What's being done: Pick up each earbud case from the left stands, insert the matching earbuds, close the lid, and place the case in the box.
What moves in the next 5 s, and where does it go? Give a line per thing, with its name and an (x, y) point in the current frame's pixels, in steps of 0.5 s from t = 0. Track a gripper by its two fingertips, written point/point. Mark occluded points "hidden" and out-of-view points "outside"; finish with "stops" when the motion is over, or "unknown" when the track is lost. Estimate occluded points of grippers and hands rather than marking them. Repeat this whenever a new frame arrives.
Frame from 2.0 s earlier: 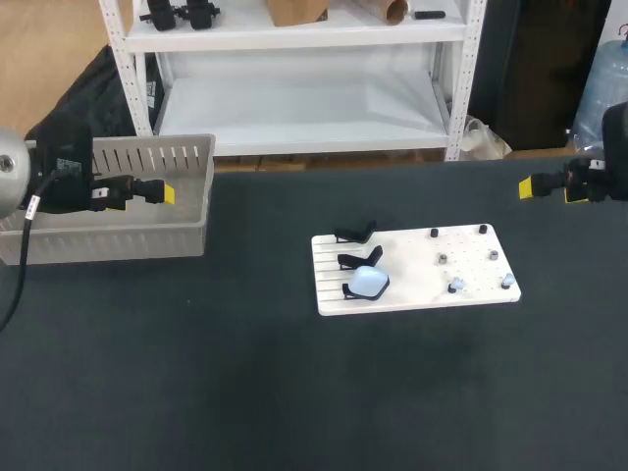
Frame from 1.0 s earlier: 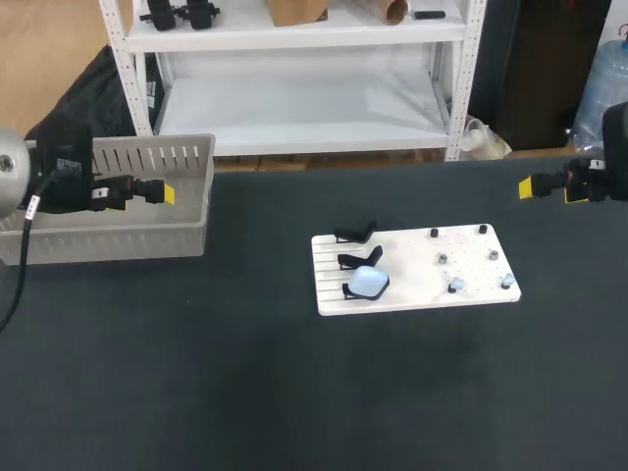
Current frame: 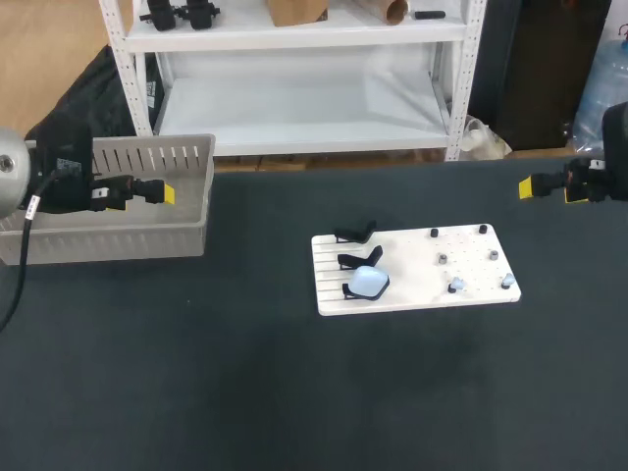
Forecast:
robot's left gripper: (126, 205)/(170, 199) (126, 205)/(170, 199) (171, 181)/(215, 191) (214, 175)/(244, 208) (251, 216)/(261, 260) (290, 241)/(303, 288) (324, 251)/(333, 292) (336, 258)/(344, 296) (345, 261)/(351, 288) (352, 269)/(356, 291) (357, 270)/(360, 290)

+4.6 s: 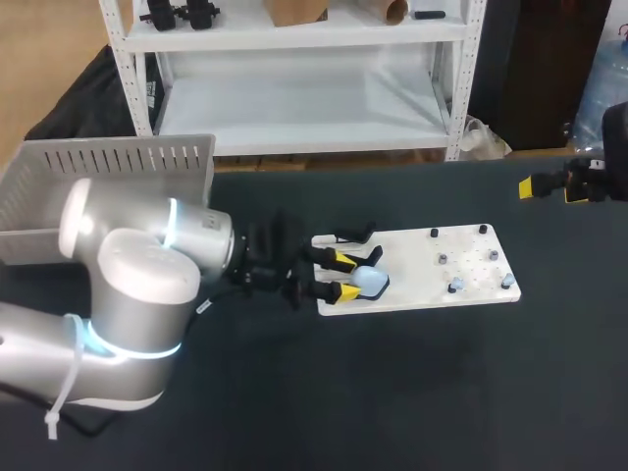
light blue earbud case: (368, 281) (368, 281) (368, 281) (368, 279) (368, 272) (361, 254) (349, 232) (346, 231) (365, 242) (378, 245) (379, 244)
robot's left gripper: (353, 269)/(357, 291) (357, 270)/(361, 290) (360, 271)/(363, 290) (362, 272)/(365, 291) (363, 274)/(365, 285) (359, 251)/(360, 263) (348, 233)/(349, 245) (344, 230)/(346, 243) (365, 242)/(366, 255) (380, 242)/(381, 255) (378, 244)/(379, 256)
robot's right gripper: (524, 193)/(567, 197) (524, 193)/(567, 197) (524, 193)/(567, 197) (524, 193)/(567, 197) (524, 193)/(567, 197) (524, 193)/(567, 197) (524, 193)/(567, 197) (524, 193)/(567, 197) (508, 209)/(550, 205) (493, 244)/(532, 228) (457, 267)/(496, 245)

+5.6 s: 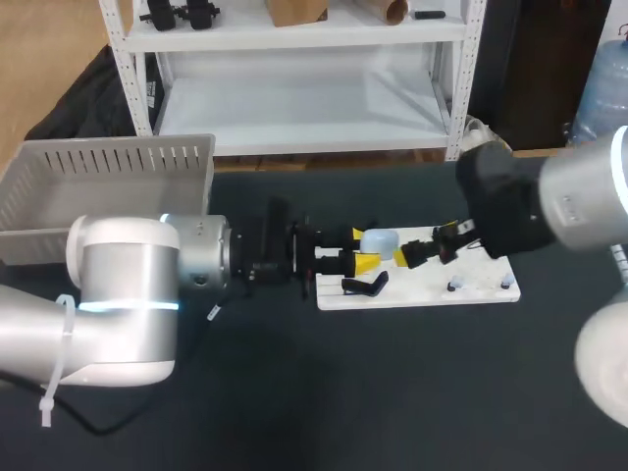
robot's right gripper: (400, 258)/(443, 236) (389, 260)/(433, 239) (387, 259)/(432, 239) (384, 255)/(430, 235) (388, 247)/(434, 228) (388, 219)/(435, 200) (474, 236)/(520, 206) (506, 258)/(556, 229) (514, 274)/(540, 257) (500, 285)/(529, 267) (500, 286)/(523, 272)

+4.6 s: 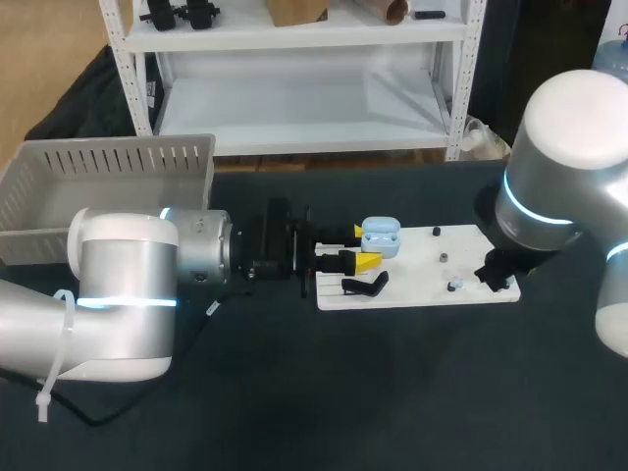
light blue earbud: (508, 281) (508, 281) hidden hidden hidden hidden (434, 254) (420, 238) (419, 229) (415, 224) (403, 222)
robot's right gripper: (499, 285)/(526, 269) (501, 286)/(523, 273) (507, 288)/(520, 280) (509, 283)/(518, 277) (507, 265)/(517, 259) (460, 270)/(471, 263) (435, 267)/(447, 259) (421, 246)/(434, 243) (420, 239)/(433, 239) (418, 232)/(430, 235) (405, 227)/(417, 230)

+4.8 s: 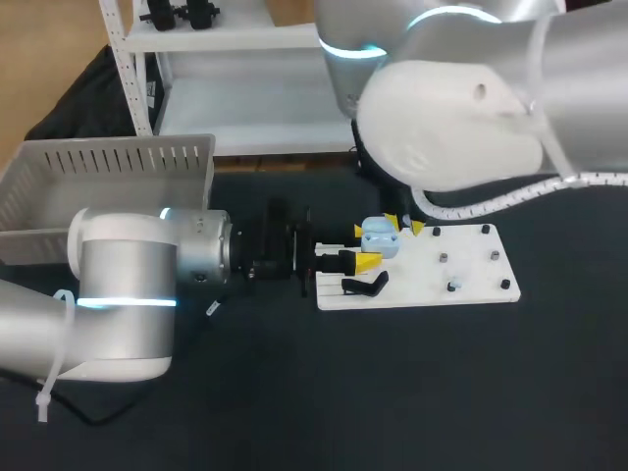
light blue earbud: (407, 222) (398, 223) (388, 225) (381, 226) (384, 229) (385, 231) (387, 233) (387, 236) stops
robot's right gripper: (408, 229)/(419, 232) (396, 229)/(407, 233) (380, 230)/(391, 233) (384, 232)/(395, 236) (387, 236)/(397, 240) (388, 237)/(398, 241) (387, 240)/(397, 243) (378, 238)/(402, 246) (394, 232)/(422, 241) (442, 251)/(474, 260) (444, 275)/(471, 282)

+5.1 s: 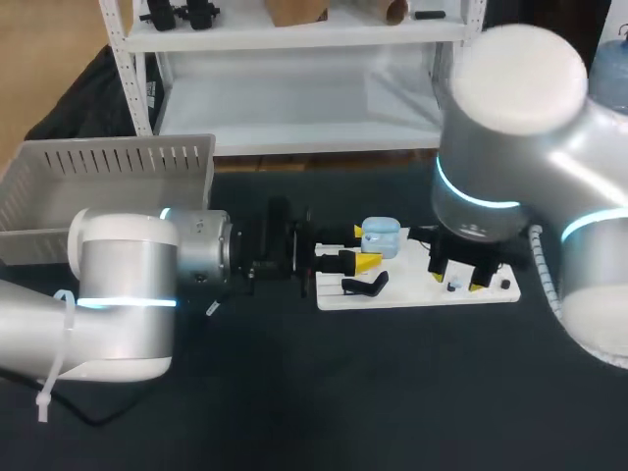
light blue earbud: (456, 283) (456, 283) (456, 283) (456, 283) (456, 283) (458, 279) (468, 267) (465, 251) (429, 238) (394, 224) (385, 226)
robot's right gripper: (447, 279)/(472, 286) (452, 278)/(473, 286) (451, 281)/(472, 289) (451, 280)/(470, 288) (454, 282)/(465, 287) (455, 280)/(465, 285) (468, 269)/(478, 274) (467, 252)/(479, 256) (420, 229)/(433, 232) (393, 220)/(406, 221) (381, 231)/(393, 229)

